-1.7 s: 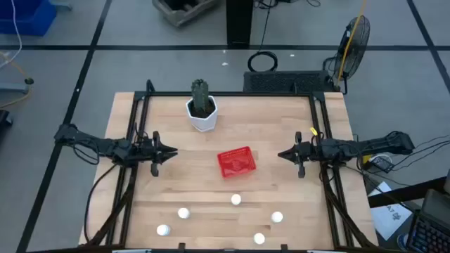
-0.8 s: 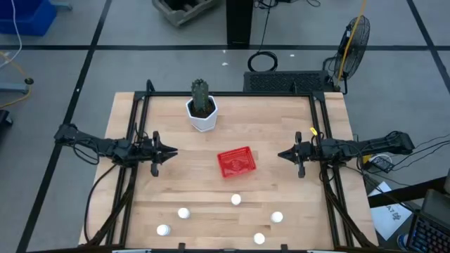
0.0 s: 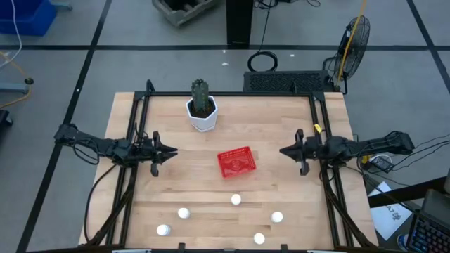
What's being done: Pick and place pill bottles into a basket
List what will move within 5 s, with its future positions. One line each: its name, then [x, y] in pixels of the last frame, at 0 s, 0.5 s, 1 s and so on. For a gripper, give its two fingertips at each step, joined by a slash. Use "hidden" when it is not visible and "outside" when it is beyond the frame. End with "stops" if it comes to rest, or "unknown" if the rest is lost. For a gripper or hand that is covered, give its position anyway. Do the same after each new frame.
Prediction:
white pill bottle: [276, 217] [276, 217] [276, 217] [276, 217] [276, 217] [276, 217] [276, 216] [273, 213] [261, 192] [248, 163] [244, 154]
robot's right gripper: [279, 152]/[279, 152] [281, 162]/[281, 162] [272, 207]/[268, 196] [279, 222]/[275, 204] [278, 226]/[275, 209] [279, 225]/[276, 209] [278, 223]/[276, 211] [276, 221]/[274, 213] [263, 197]/[264, 189] [246, 164]/[247, 156] [241, 156]/[242, 149]

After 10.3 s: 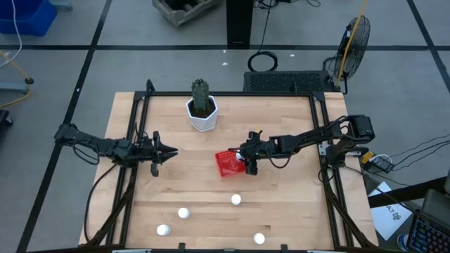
white pill bottle: [236, 200] [236, 200] [236, 200] [236, 200] [236, 200] [236, 200] [236, 200] [236, 191] [238, 178] [239, 164] [243, 161]
robot's right gripper: [239, 159]/[240, 149] [238, 158]/[239, 147] [239, 162]/[239, 150] [242, 192]/[239, 180] [238, 203]/[234, 188] [235, 207]/[231, 193] [236, 206]/[233, 193] [235, 203]/[233, 196] [235, 197]/[233, 189] [238, 167]/[238, 159] [240, 164]/[240, 156]

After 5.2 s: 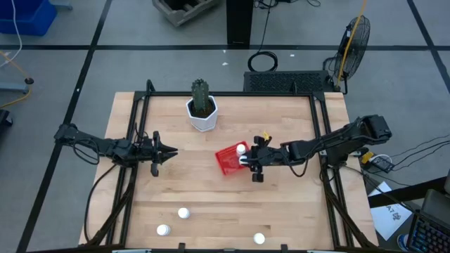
robot's right gripper: [242, 163]/[242, 156] [243, 163]/[244, 156] [243, 163]/[244, 156] [243, 163]/[244, 156] [243, 164]/[244, 155] [243, 164]/[244, 153] [246, 192]/[243, 181] [262, 225]/[256, 212] [277, 219]/[272, 209] [285, 190]/[285, 190] [298, 176]/[298, 176]

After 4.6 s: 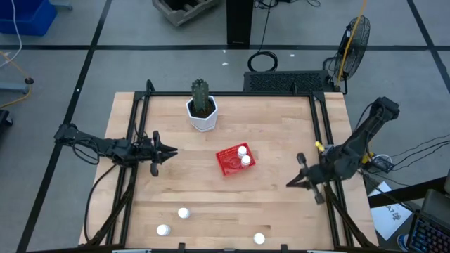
white pill bottle: [184, 213] [184, 213] [184, 213] [184, 213] [184, 213] [184, 213] [184, 212] [184, 212] [195, 199] [212, 180] [222, 168]
robot's left gripper: [178, 150]/[178, 153] [176, 150]/[176, 153] [180, 166]/[179, 169] [184, 198]/[184, 198] [186, 202]/[185, 212] [183, 205]/[183, 220] [184, 206]/[184, 220] [185, 207]/[186, 216] [198, 192]/[199, 200] [215, 176]/[214, 184] [225, 150]/[225, 158]
robot's right gripper: [288, 185]/[288, 185] [298, 174]/[298, 174] stops

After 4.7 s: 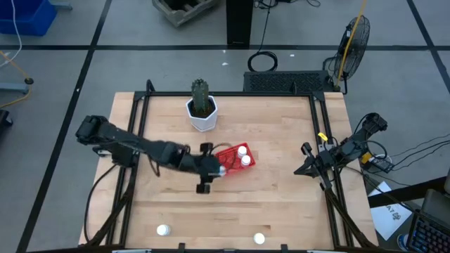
white pill bottle: [219, 171] [224, 165] [229, 159] stops
robot's left gripper: [222, 164]/[221, 173] [229, 149]/[229, 156] [232, 152]/[232, 160] [234, 151]/[234, 158] [234, 152]/[234, 159] [233, 150]/[233, 159] [233, 148]/[233, 157] [233, 146]/[233, 156] [240, 178]/[237, 192] [237, 213]/[229, 231] [235, 218]/[228, 232]

